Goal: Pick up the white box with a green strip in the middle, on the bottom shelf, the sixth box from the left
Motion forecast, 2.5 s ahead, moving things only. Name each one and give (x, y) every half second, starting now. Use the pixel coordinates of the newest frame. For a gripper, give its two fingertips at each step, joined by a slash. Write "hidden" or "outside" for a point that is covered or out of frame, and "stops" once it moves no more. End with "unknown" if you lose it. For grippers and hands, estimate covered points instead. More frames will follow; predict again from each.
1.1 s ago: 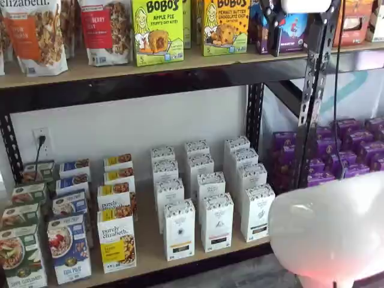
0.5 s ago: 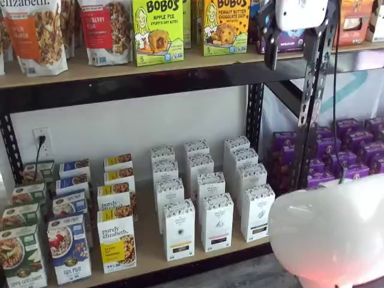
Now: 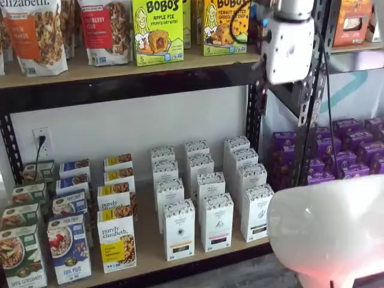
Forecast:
white robot gripper with black fingers: (261, 115)/(297, 110) (255, 151)/(288, 146) (254, 182)/(284, 177) (249, 200)/(279, 195) (244, 209)/(273, 203) (241, 213)/(269, 207)

